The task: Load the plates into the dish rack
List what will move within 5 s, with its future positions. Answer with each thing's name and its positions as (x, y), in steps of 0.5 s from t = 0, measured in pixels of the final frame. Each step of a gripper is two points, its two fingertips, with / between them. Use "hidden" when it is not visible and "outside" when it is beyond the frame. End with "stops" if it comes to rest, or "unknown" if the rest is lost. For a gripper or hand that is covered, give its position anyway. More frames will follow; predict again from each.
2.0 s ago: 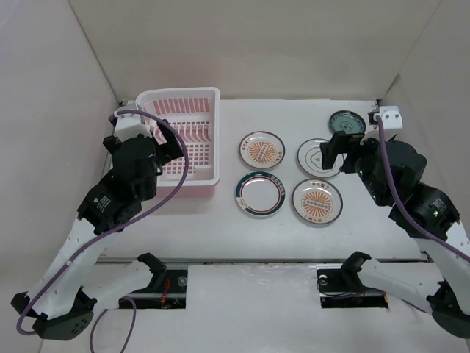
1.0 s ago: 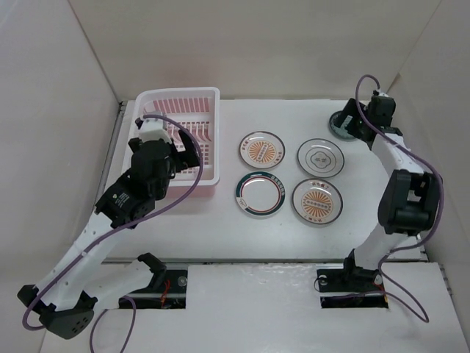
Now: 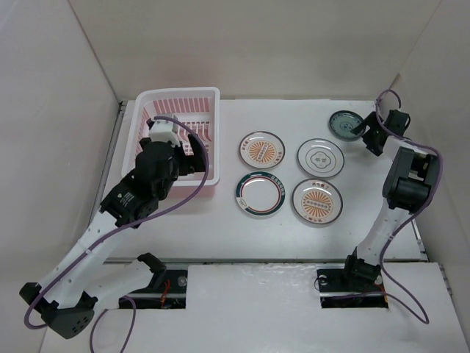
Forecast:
small teal patterned plate: (347, 125) (347, 125) (347, 125) (346, 125) (344, 124) (340, 122) (327, 115) (300, 93) (284, 97) (272, 105) (264, 103)
robot's left gripper: (175, 152)/(204, 150) (178, 152)/(207, 151) (179, 152)/(208, 152) (179, 152)/(209, 152) (180, 152)/(209, 152) (180, 152)/(209, 152) (185, 152)/(214, 153) (231, 104)/(258, 107) (239, 105)/(262, 108) (250, 95)/(263, 98) (259, 98)/(259, 98)
robot's right gripper: (352, 130)/(366, 145) (353, 124)/(366, 138) (352, 120)/(364, 134) (352, 122)/(362, 133) (355, 127)/(359, 131) (356, 129)/(356, 129) (357, 113)/(357, 113) (321, 90)/(321, 90) (308, 92)/(308, 92) (290, 99)/(290, 99) (285, 99)/(285, 99)

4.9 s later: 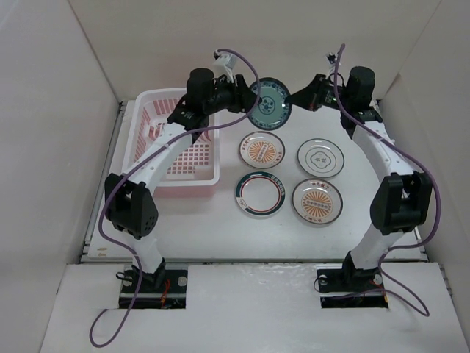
small teal patterned plate: (269, 104) (242, 101) hidden hidden hidden hidden hidden hidden (147, 124) hidden hidden
robot's left gripper: (256, 98)/(260, 99) (234, 95)/(235, 95) (162, 92)/(163, 92) (140, 99)/(140, 99) (145, 111)/(145, 111) (143, 118)/(144, 118) (147, 123)/(147, 123) (147, 123)/(147, 123) (140, 128)/(152, 129) (132, 120)/(152, 120) (155, 81)/(183, 80)
robot's right gripper: (286, 98)/(286, 98) (280, 101)/(290, 100) (268, 117)/(283, 116) (251, 127)/(266, 123) (251, 128)/(266, 124) (249, 129)/(264, 125) (247, 130)/(263, 126) (247, 131)/(263, 126) (247, 131)/(262, 126) (246, 132)/(261, 127) (274, 124)/(290, 123)

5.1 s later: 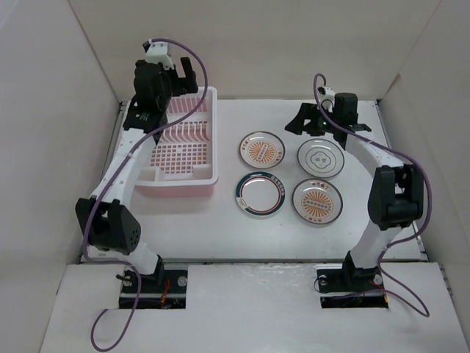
orange sunburst plate: (262, 150) (262, 150) (262, 150) (265, 149) (272, 147) (272, 147) (272, 147) (272, 147) (272, 147) (270, 146) (266, 136)
robot's left gripper: (167, 74)/(194, 73) (208, 96)/(231, 98) (201, 99)/(224, 103) (202, 104)/(226, 108) (206, 107)/(228, 111) (208, 108)/(230, 112) stops
robot's right gripper: (285, 127)/(300, 128) (280, 130)/(293, 131) (264, 141)/(275, 142) (268, 138)/(280, 140) (277, 134)/(288, 136) (287, 126)/(297, 129) (285, 132)/(295, 136) (282, 134)/(290, 137) (283, 136)/(290, 138) (287, 140)/(287, 140) (283, 138)/(283, 138)

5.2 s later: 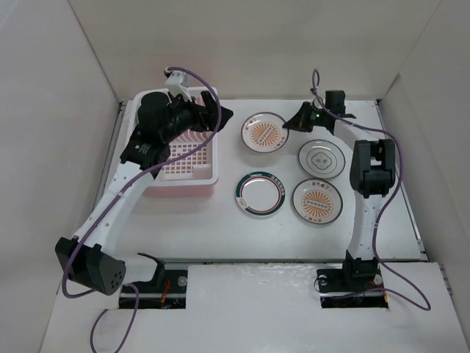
orange sunburst plate: (265, 132) (258, 116) (249, 121) (224, 114) (191, 103) (162, 102) (154, 110) (156, 116) (157, 119) stops
robot's left gripper: (210, 109)/(232, 112) (218, 116)/(238, 116) (223, 117)/(238, 117) (231, 118)/(231, 118) (183, 94)/(183, 94) (151, 97)/(151, 97) (142, 100)/(142, 100) (147, 109)/(148, 109) (152, 116)/(152, 116) (151, 118)/(153, 118) (140, 117)/(164, 119)
robot's right gripper: (283, 125)/(283, 125) (280, 101)/(280, 101) (263, 110)/(263, 110) (258, 113)/(262, 112) (259, 120)/(268, 119) (243, 137)/(257, 132) (242, 140)/(256, 135) stops

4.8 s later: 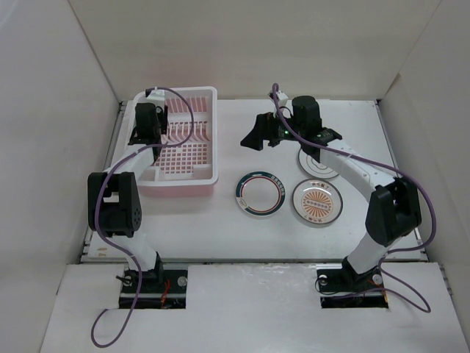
plate with green and red rim: (260, 193) (260, 193) (260, 193) (260, 193) (260, 193) (259, 194) (254, 195) (261, 186) (277, 143) (276, 133) (276, 127)
robot's left gripper: (147, 120)/(157, 120) (142, 104)/(168, 105) (167, 79)/(195, 79) (211, 102)/(238, 108) (203, 100)/(231, 106) (204, 101)/(232, 107) (203, 100)/(231, 107) (202, 100)/(230, 106) (212, 104)/(239, 111) (235, 120)/(257, 129) (257, 132)/(257, 132)
robot's right gripper: (240, 143)/(254, 137) (240, 143)/(254, 137) (268, 145)/(284, 141) (267, 152)/(278, 148) (260, 171)/(268, 167) (260, 177)/(266, 175) (265, 179)/(265, 179) (271, 173)/(271, 173) (299, 131)/(299, 131) (297, 113)/(297, 113) (297, 112)/(297, 112)

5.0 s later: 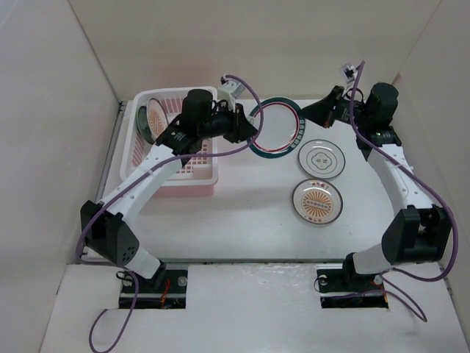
plate with green and red rim: (276, 127) (270, 126) (178, 72) (166, 102) (169, 113) (170, 118) (170, 121) (170, 121) hidden hidden hidden
robot's left gripper: (257, 132)/(257, 132) (252, 129)/(252, 130) (169, 85)/(169, 85) (156, 108)/(156, 108) (161, 115)/(161, 115) (162, 121)/(162, 121) (164, 128)/(165, 128) (162, 132)/(169, 131) (163, 126)/(176, 125) (168, 104)/(196, 103) (190, 101)/(217, 104)
robot's right gripper: (297, 112)/(297, 111) (289, 118)/(295, 112) (288, 118)/(298, 119) (285, 120)/(295, 121) (283, 123)/(293, 123) (283, 123)/(294, 123) (283, 123)/(294, 123) (283, 123)/(293, 124) (281, 125)/(292, 125) (306, 122)/(326, 128) (339, 148)/(353, 161)

